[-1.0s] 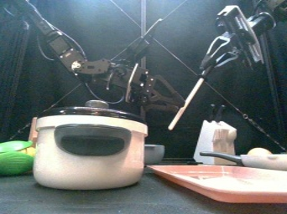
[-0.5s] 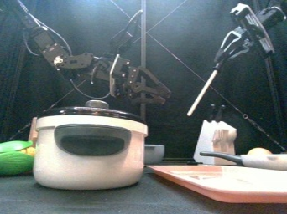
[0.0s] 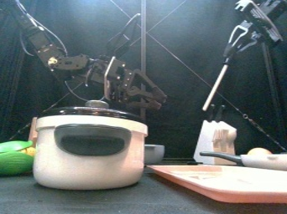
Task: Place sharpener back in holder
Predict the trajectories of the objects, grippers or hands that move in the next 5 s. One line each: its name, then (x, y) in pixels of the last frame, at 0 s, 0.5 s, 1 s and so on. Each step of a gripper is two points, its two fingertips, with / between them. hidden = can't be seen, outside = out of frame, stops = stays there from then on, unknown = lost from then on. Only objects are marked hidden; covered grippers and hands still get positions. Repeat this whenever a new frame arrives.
knife sharpener with black handle: (219, 80) (240, 85) (237, 88) (235, 91) (232, 94) (230, 95) (230, 96) (230, 98) (228, 102) (226, 107) (224, 112)
robot's left gripper: (150, 97)/(154, 90) (150, 97)/(154, 90) (150, 96)/(154, 89) (150, 87)/(156, 77) (151, 84)/(156, 74) (150, 86)/(156, 75) (150, 86)/(156, 76) (150, 86)/(156, 76) (150, 87)/(156, 78) stops
robot's right gripper: (225, 51)/(231, 57) (235, 55)/(242, 58) (235, 63)/(241, 65) (231, 63)/(238, 65) (228, 64)/(235, 66) (227, 65)/(234, 67) (226, 65)/(233, 67) (227, 68)/(233, 70) (224, 73)/(230, 75) (224, 78)/(230, 79) (222, 83)/(228, 84)

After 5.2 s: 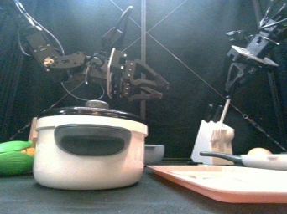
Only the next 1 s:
knife sharpener with black handle: (224, 114) (221, 117) (217, 121)
robot's right gripper: (221, 85)/(227, 86) (217, 90)/(223, 92) (214, 92)/(221, 94)

